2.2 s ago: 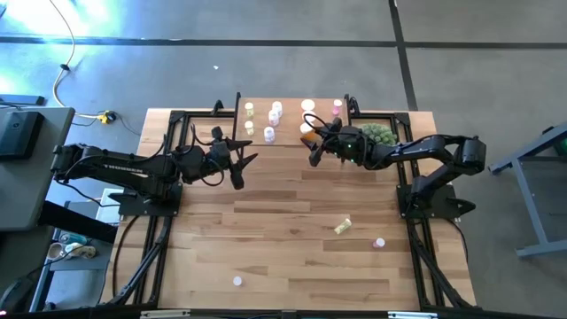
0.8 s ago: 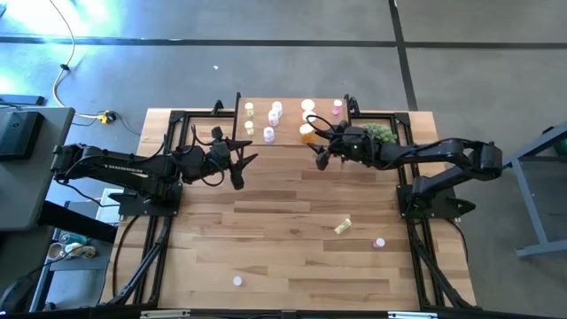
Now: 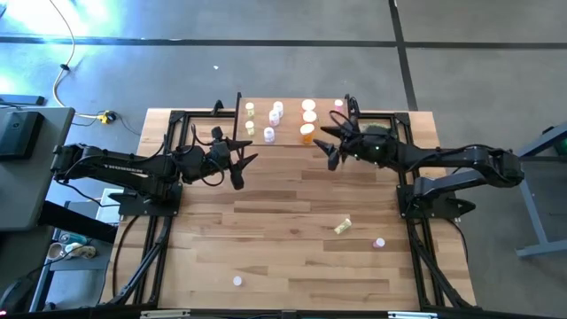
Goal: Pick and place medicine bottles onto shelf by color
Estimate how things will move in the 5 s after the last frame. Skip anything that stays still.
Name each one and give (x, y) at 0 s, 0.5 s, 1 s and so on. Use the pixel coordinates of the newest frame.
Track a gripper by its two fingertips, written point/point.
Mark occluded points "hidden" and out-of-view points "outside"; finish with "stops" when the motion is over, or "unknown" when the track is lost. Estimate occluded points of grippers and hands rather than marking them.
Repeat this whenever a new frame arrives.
robot's left gripper: (253, 142)/(258, 153) (253, 143)/(258, 154) (253, 143)/(258, 154) (252, 143)/(258, 154) (252, 143)/(258, 153) (252, 143)/(258, 153) (253, 143)/(258, 154) (252, 143)/(258, 154) (254, 150)/(259, 163) (258, 174)/(259, 189) (251, 214)/(247, 229)
robot's right gripper: (313, 139)/(320, 129) (303, 122)/(309, 112) (306, 125)/(307, 123) (308, 129)/(309, 127) (310, 131)/(311, 130) (310, 130)/(311, 129) (315, 129)/(316, 128) (324, 155)/(325, 153) (322, 185)/(325, 174) (333, 206)/(339, 196) (323, 212)/(327, 201)

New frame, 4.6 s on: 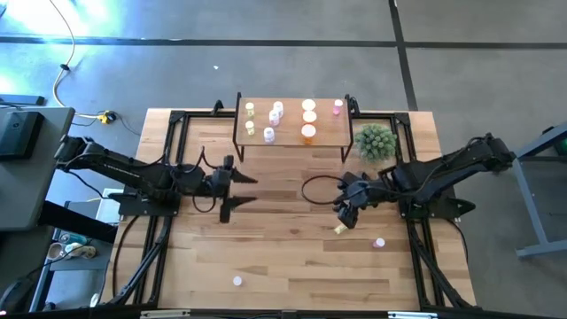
small pink bottle: (237, 281) (237, 281) (237, 281) (237, 281) (237, 281) (238, 281) (238, 280) (239, 280) (251, 268) (271, 248) (289, 230)
robot's left gripper: (258, 181)/(258, 196) (249, 223)/(244, 238) (237, 247)/(232, 262) (232, 263)/(228, 278) (235, 273)/(231, 288) (245, 276)/(241, 291) (246, 278)/(242, 291) (245, 280)/(243, 288) (256, 271)/(254, 279) (277, 249)/(276, 256) (294, 226)/(294, 234)
robot's right gripper: (333, 209)/(338, 199) (323, 211)/(327, 201) (323, 209)/(327, 199) (323, 209)/(327, 199) (322, 209)/(326, 198) (322, 209)/(326, 198) (322, 209)/(326, 198) (322, 209)/(326, 198) (321, 216)/(324, 204) (314, 227)/(316, 215) (305, 232)/(305, 219)

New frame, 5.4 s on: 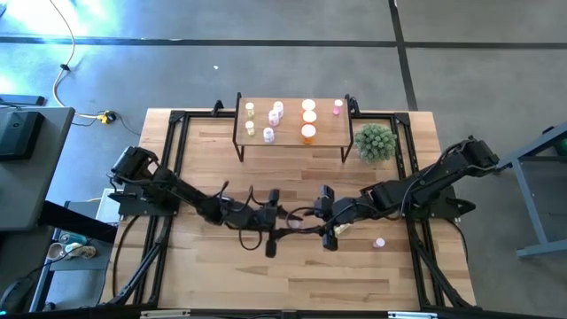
small pink bottle: (295, 222) (299, 218) (299, 217) (301, 216) (308, 210) (308, 191) (293, 174) (288, 174) (282, 178) stops
robot's left gripper: (303, 220)/(303, 228) (307, 211)/(308, 219) (308, 210)/(308, 218) (308, 208)/(308, 221) (301, 197)/(302, 215) (291, 181)/(293, 198) (286, 165)/(288, 181) (288, 168)/(287, 184) (288, 167)/(287, 183) (288, 169)/(287, 183) (287, 173)/(287, 181)
robot's right gripper: (304, 230)/(304, 216) (303, 227)/(303, 215) (303, 224)/(303, 217) (303, 224)/(303, 218) (309, 219)/(309, 213) (308, 190)/(309, 183) (291, 174)/(293, 167) (286, 182)/(287, 176) (280, 186)/(280, 180) stops

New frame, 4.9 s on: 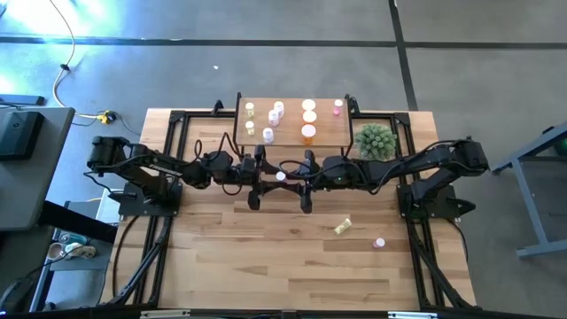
robot's right gripper: (280, 186)/(280, 180) (280, 186)/(280, 180) (280, 186)/(281, 180) (289, 191)/(290, 179) (295, 166)/(298, 154) (283, 172)/(285, 159) (276, 183)/(278, 170) stops

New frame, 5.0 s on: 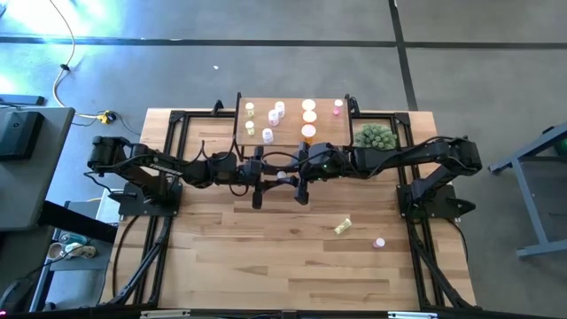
small pink bottle: (282, 177) (285, 177) (300, 159) (325, 128) (340, 115) (338, 125) stops
robot's left gripper: (286, 175)/(286, 181) (286, 170)/(286, 183) (285, 164)/(287, 179) (285, 165)/(286, 180) (285, 165)/(286, 180) (285, 165)/(286, 180) (285, 165)/(286, 180) (285, 165)/(286, 180) (285, 165)/(286, 180) (285, 165)/(286, 179) (274, 153)/(276, 169)
robot's right gripper: (279, 180)/(280, 174) (280, 180)/(281, 174) (294, 163)/(296, 157) (323, 118)/(327, 112) (334, 114)/(338, 109) (332, 124)/(337, 120) (331, 121)/(336, 117) (332, 121)/(337, 117) (331, 122)/(339, 116) (336, 116)/(344, 110) (333, 132)/(339, 123)

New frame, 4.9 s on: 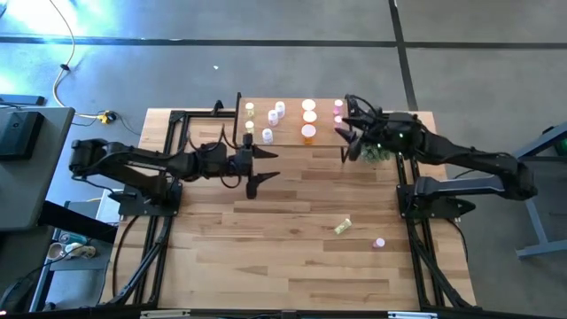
robot's left gripper: (278, 157)/(280, 172) (261, 150)/(263, 165) (265, 175)/(265, 190) (270, 187)/(271, 203) (273, 190)/(274, 205) (275, 189)/(276, 204) stops
robot's right gripper: (335, 128)/(341, 119) (329, 154)/(331, 143) (332, 192)/(334, 182) (333, 215)/(337, 209) (333, 237)/(336, 228) (353, 235)/(354, 226) (379, 236)/(384, 229) (380, 240)/(387, 233) (379, 252)/(386, 243) (377, 248)/(387, 239) (375, 246)/(386, 238)

